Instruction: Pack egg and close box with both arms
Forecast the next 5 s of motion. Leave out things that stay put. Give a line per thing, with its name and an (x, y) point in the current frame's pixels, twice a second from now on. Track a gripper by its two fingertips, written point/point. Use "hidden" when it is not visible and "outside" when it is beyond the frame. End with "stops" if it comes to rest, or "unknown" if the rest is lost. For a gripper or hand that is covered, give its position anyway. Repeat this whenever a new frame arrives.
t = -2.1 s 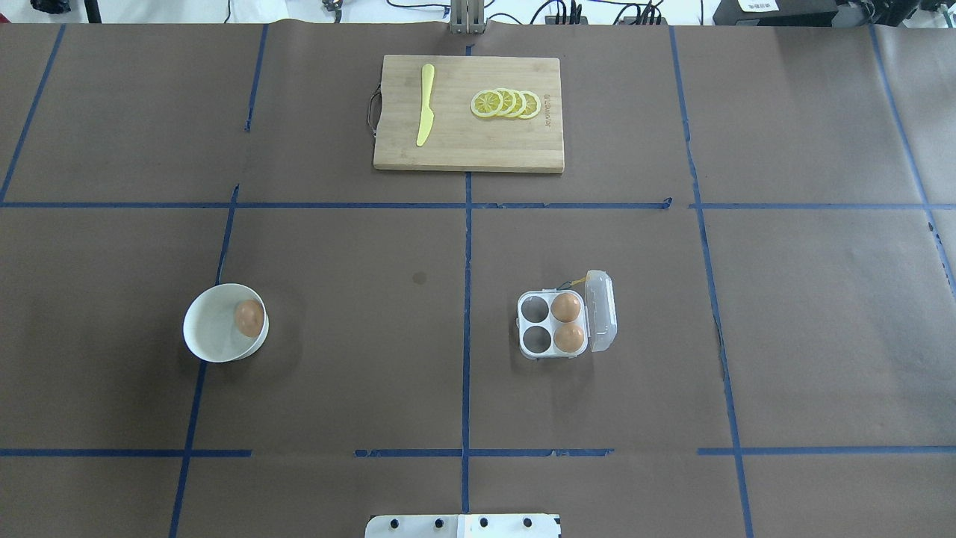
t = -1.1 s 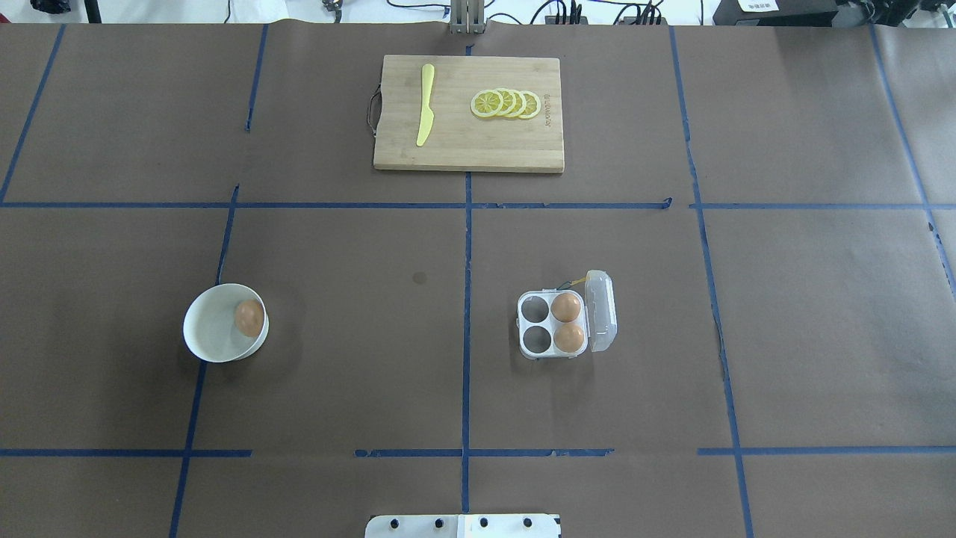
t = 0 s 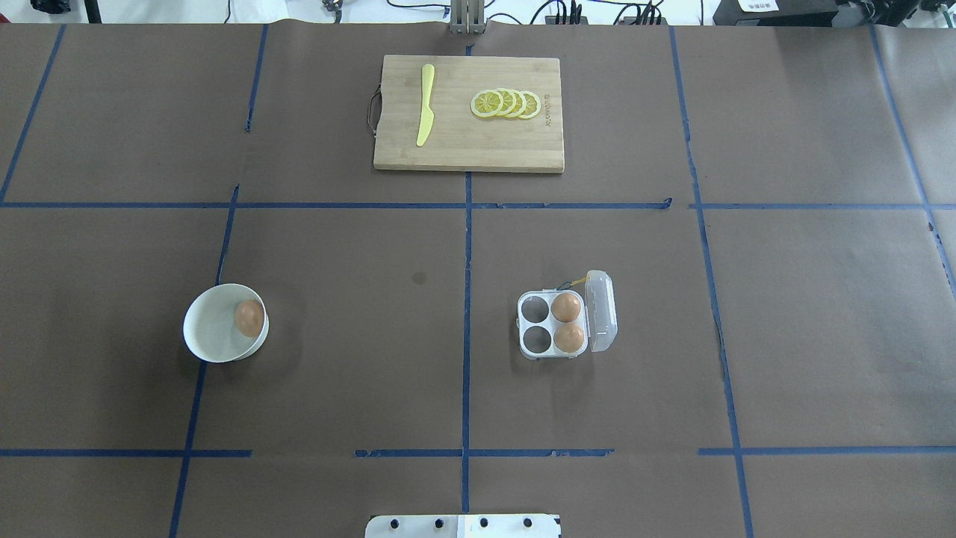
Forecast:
robot's left gripper: outside outside (55, 220)/(107, 224) (131, 262)/(180, 250) (188, 303)/(231, 286) (213, 323)/(251, 308) (217, 320)/(254, 306) (223, 325)/(257, 313) (223, 328)/(257, 317) (225, 327)/(258, 316) (234, 325)/(259, 317)

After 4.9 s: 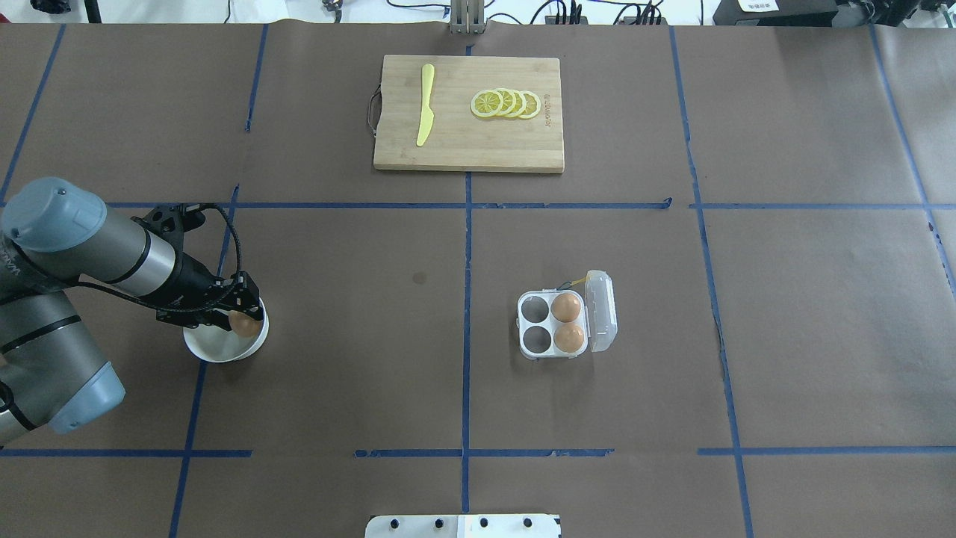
brown egg: (245, 321) (242, 321) (226, 321) (330, 277) (437, 297) (522, 316) (538, 321) (552, 327) (541, 339) stops
robot's left gripper: (232, 326)/(259, 316) (234, 325)/(260, 317) (215, 324)/(241, 316) (309, 280)/(334, 272) (446, 297)/(472, 290) (508, 316)/(536, 310) (521, 320)/(550, 314) (519, 321)/(553, 313) (505, 319)/(560, 307) (463, 285)/(518, 271) (362, 233)/(413, 222)
robot's right gripper: (954, 217)/outside (953, 216)/outside (952, 215)/outside (951, 214)/outside (951, 215)/outside (951, 216)/outside (951, 216)/outside (950, 217)/outside (938, 220)/outside (854, 233)/(899, 224) (725, 268)/(771, 272)

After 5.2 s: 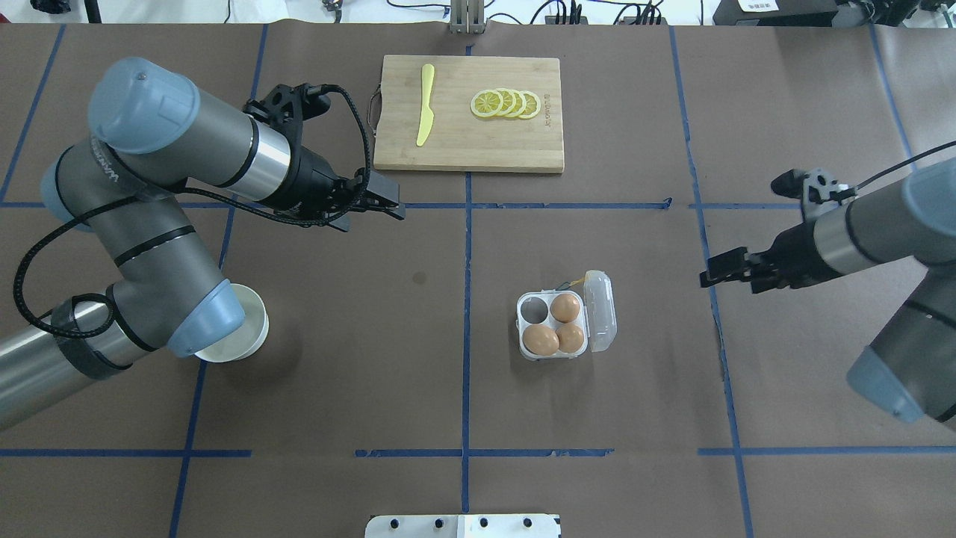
robot's left gripper: (345, 223)/(396, 213) (321, 209)/(371, 200) (311, 201)/(361, 191) (250, 207)/(298, 205) (96, 197)/(141, 211) outside outside outside outside outside outside
robot's right gripper: (681, 290)/(727, 296) (530, 323)/(584, 333) (488, 319)/(546, 330) (549, 306)/(605, 317) (685, 271)/(742, 277) (865, 219)/(923, 223) outside outside outside stops

